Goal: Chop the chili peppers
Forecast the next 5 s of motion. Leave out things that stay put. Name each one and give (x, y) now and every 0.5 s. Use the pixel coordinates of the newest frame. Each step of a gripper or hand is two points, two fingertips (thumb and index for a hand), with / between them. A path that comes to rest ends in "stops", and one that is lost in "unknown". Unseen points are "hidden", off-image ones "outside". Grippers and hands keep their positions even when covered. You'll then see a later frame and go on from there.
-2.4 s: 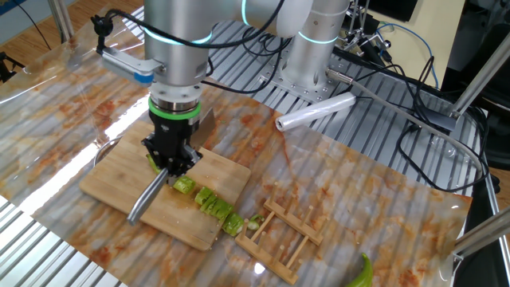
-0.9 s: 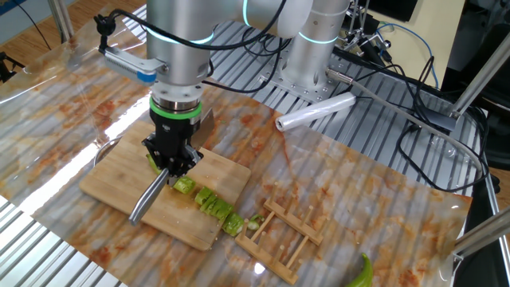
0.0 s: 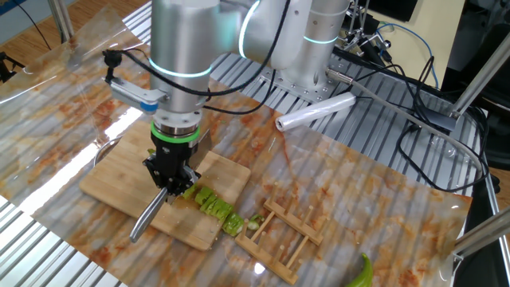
steel cleaver: (176, 177) (177, 173) (178, 168) (179, 166) (181, 164) (185, 160) (186, 159) (188, 166) stops
gripper: (169, 200)/(169, 200) (168, 200)/(168, 200) (168, 193)/(168, 192) (168, 192)/(167, 192) (170, 190)/(170, 190) (177, 185)/(176, 185) (177, 184)/(177, 184) (179, 194)/(179, 194) stops

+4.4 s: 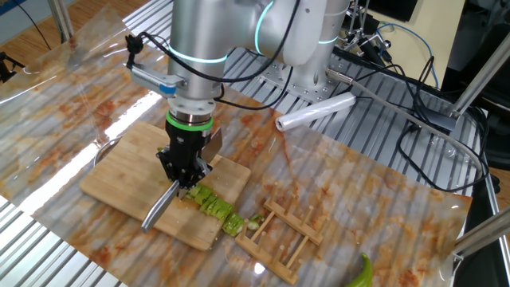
gripper: (179, 195)/(179, 195) (180, 195)/(180, 195) (181, 193)/(181, 193) (179, 196)/(179, 196) (182, 192)/(182, 192) (182, 195)/(182, 195) (182, 196)/(182, 196) (180, 200)/(179, 199) (179, 200)/(179, 200) (180, 190)/(180, 190) (177, 184)/(177, 184)

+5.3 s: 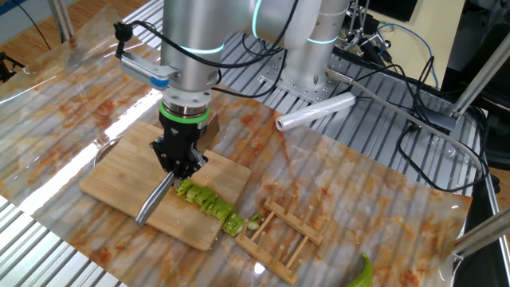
gripper: (175, 185)/(175, 185) (174, 182)/(173, 181) (172, 182)/(172, 182) (172, 182)/(172, 181) (171, 192)/(170, 192) (172, 193)/(172, 193) (173, 198)/(172, 198) (176, 190)/(176, 189) (176, 194)/(176, 194) (179, 202)/(179, 202) (171, 199)/(171, 199)

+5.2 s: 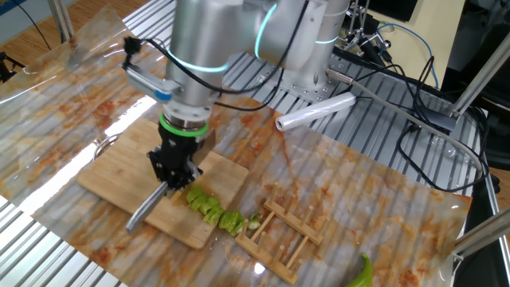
steel cleaver: (178, 171) (186, 165) (178, 168) (174, 166) (174, 161) (173, 160) (172, 159) (166, 155) (160, 150) (155, 146) (156, 142)
human hand: outside outside outside outside outside outside outside outside outside (172, 217)/(192, 205) (167, 186)/(189, 171)
gripper: (168, 196)/(168, 196) (177, 187)/(177, 186) (173, 189)/(173, 189) (167, 190)/(166, 190) (167, 185)/(166, 185) (166, 186)/(166, 186) (164, 184)/(164, 183) (157, 180)/(157, 180) (151, 173)/(151, 173) (148, 171)/(148, 171) (148, 170)/(148, 170)

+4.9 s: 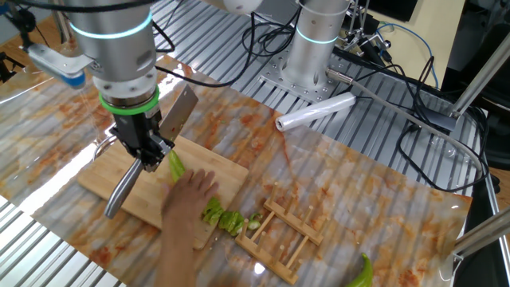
steel cleaver: (155, 143) (157, 140) (156, 143) (159, 143) (161, 145) (168, 144) (172, 144) (175, 144) (178, 144) (180, 144) (183, 145)
green chili pepper: (177, 170) (170, 178) stops
human hand: (166, 184)/(190, 170) (174, 192)/(187, 175) (177, 199)/(196, 175) outside outside outside outside outside outside outside outside
gripper: (149, 169)/(148, 168) (151, 168)/(150, 168) (148, 170)/(148, 170) (151, 169)/(150, 169) (155, 172)/(154, 172) (160, 171)/(160, 170) (165, 171)/(165, 171) (168, 170)/(168, 170) (170, 170)/(170, 170) (172, 171)/(171, 170) (179, 168)/(179, 168)

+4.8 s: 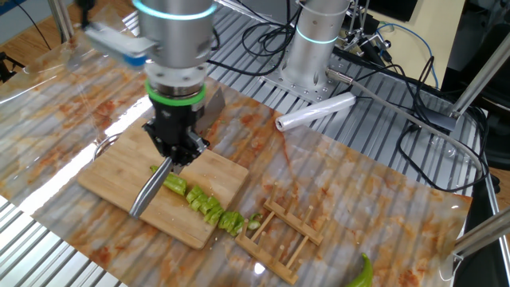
steel cleaver: (183, 144) (183, 147) (180, 151) (178, 156) (176, 161) (175, 161) (177, 167) (179, 167) (178, 167) (178, 165) (179, 160)
gripper: (176, 170)/(176, 170) (175, 171)/(174, 171) (172, 176)/(171, 175) (169, 182)/(169, 182) (167, 185)/(167, 185) (167, 186)/(167, 186) (169, 191)/(169, 191) (172, 187)/(171, 187) (171, 191)/(171, 191) (170, 188)/(170, 188) (170, 180)/(170, 179)

